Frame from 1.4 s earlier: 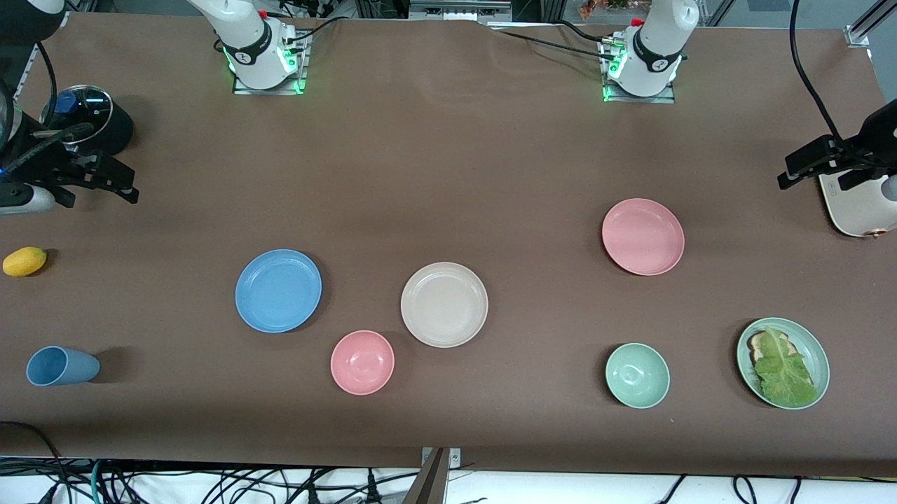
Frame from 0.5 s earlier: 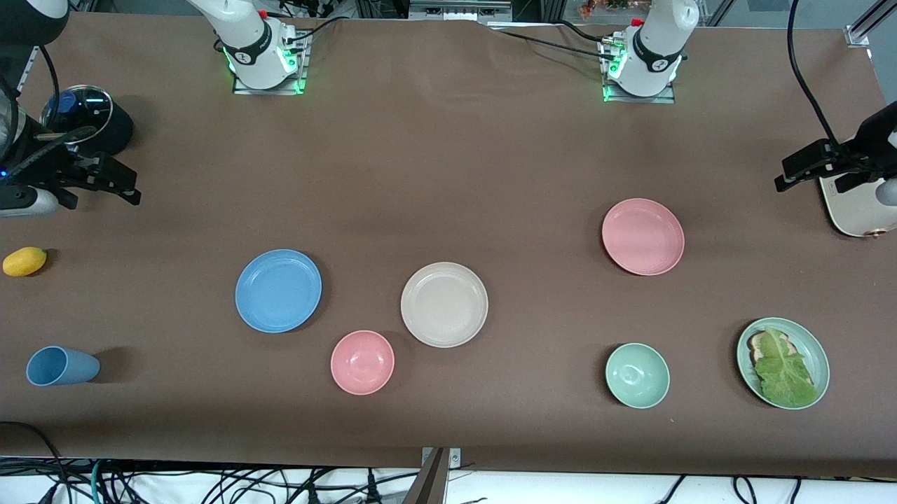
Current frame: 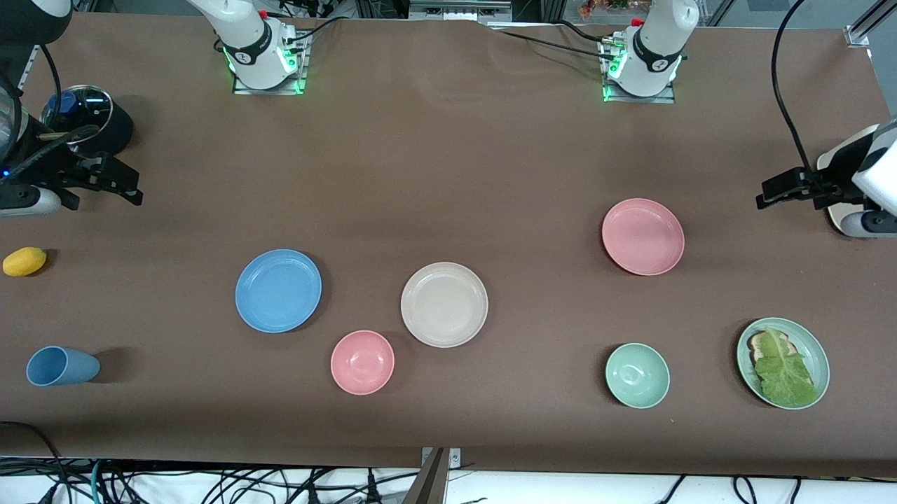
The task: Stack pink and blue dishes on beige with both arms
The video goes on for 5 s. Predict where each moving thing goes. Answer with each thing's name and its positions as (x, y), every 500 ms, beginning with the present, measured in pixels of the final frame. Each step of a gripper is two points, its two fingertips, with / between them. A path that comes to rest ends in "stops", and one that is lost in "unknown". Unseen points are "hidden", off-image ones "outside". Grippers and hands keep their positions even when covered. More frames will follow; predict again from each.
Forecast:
robot's left gripper: (759, 202)/(812, 203) (755, 208)/(807, 208) (755, 208)/(807, 208) (755, 208)/(807, 208) (750, 212)/(801, 212) (725, 246)/(771, 245) (722, 265)/(764, 262) (731, 276)/(757, 274) (699, 278)/(726, 276) (687, 267)/(715, 266) (676, 261)/(704, 262)
robot's right gripper: (78, 205)/(136, 201) (78, 205)/(136, 201) (79, 206)/(137, 201) (79, 206)/(137, 201) (97, 226)/(151, 222) (129, 250)/(178, 246) (150, 264)/(197, 260) (189, 284)/(230, 280) (216, 286)/(254, 282) (222, 288)/(256, 285) (232, 288)/(254, 287)

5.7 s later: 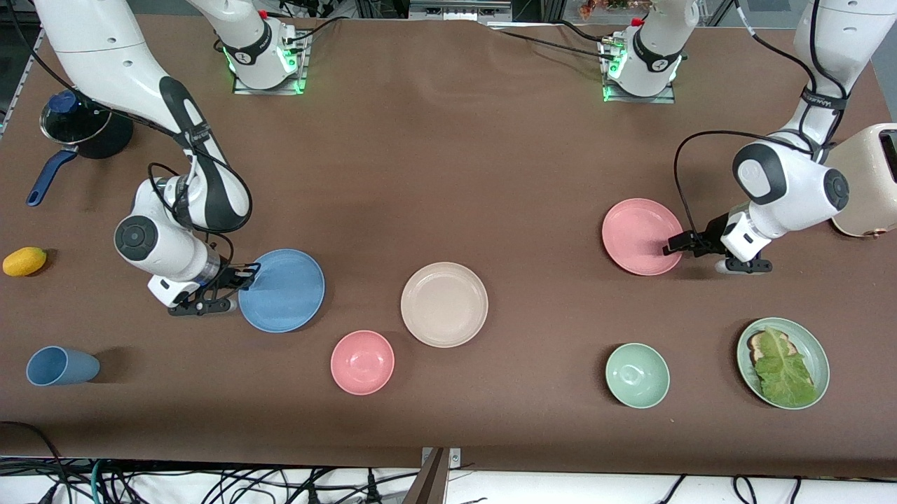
blue plate: (282, 291) (281, 290) (277, 290) (265, 292) (254, 285) (236, 274) (220, 272) (220, 272) (225, 271) (242, 269) (270, 267)
pink plate: (643, 237) (643, 237) (643, 237) (643, 239) (633, 255) (579, 283) (520, 298) (471, 306) (450, 300) stops
robot's left gripper: (666, 252)/(694, 254) (667, 243)/(696, 245) (664, 245)/(688, 245) (672, 247)/(677, 247) (673, 257)/(676, 257) (618, 275)/(620, 275) (550, 286)/(552, 285) (500, 293)/(502, 292) (483, 283)/(485, 282) (480, 281)/(482, 280) (476, 291)/(490, 284)
robot's right gripper: (241, 288)/(247, 288) (242, 289)/(244, 288) (234, 295)/(235, 295) (218, 295)/(220, 295) (205, 289)/(207, 289) (178, 276)/(181, 276) (165, 276)/(167, 276) (164, 276)/(167, 276) (167, 276)/(170, 275) (188, 275)/(190, 274) (212, 272)/(215, 272)

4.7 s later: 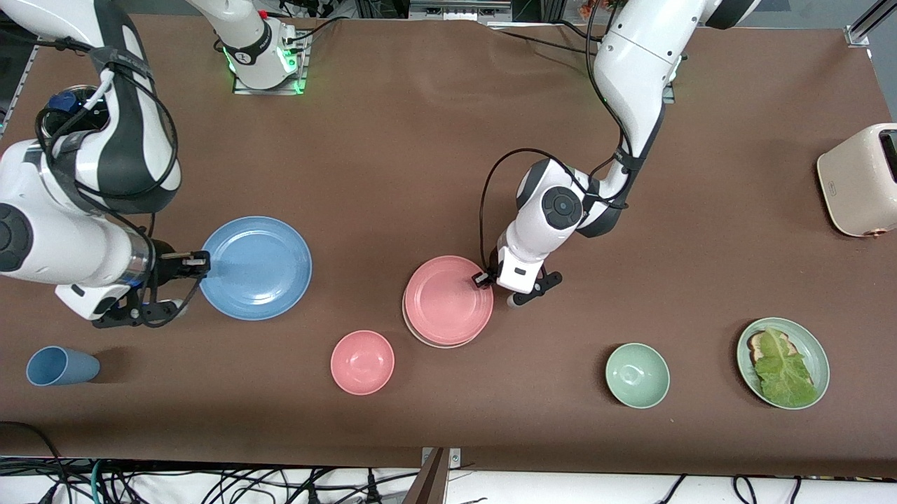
blue plate: (254, 267) (287, 266) (353, 273) (418, 287) (442, 296) (446, 301) stops
robot's left gripper: (482, 285)/(485, 283) (475, 297)/(495, 286) (532, 294)/(558, 286) (609, 294)/(637, 292) (703, 286)/(734, 288) (752, 260)/(798, 263) (771, 242)/(822, 245) (765, 213)/(815, 217) (764, 175)/(817, 182) (742, 165)/(793, 173) (734, 163)/(784, 172)
robot's right gripper: (200, 274)/(203, 273) (225, 270)/(227, 270) (304, 272)/(306, 272) (374, 282)/(376, 282) (404, 288)/(406, 288) (395, 289)/(413, 292) (358, 293)/(398, 298) (256, 264)/(305, 262) (165, 200)/(223, 195) (123, 171)/(181, 165) (154, 177)/(210, 167)

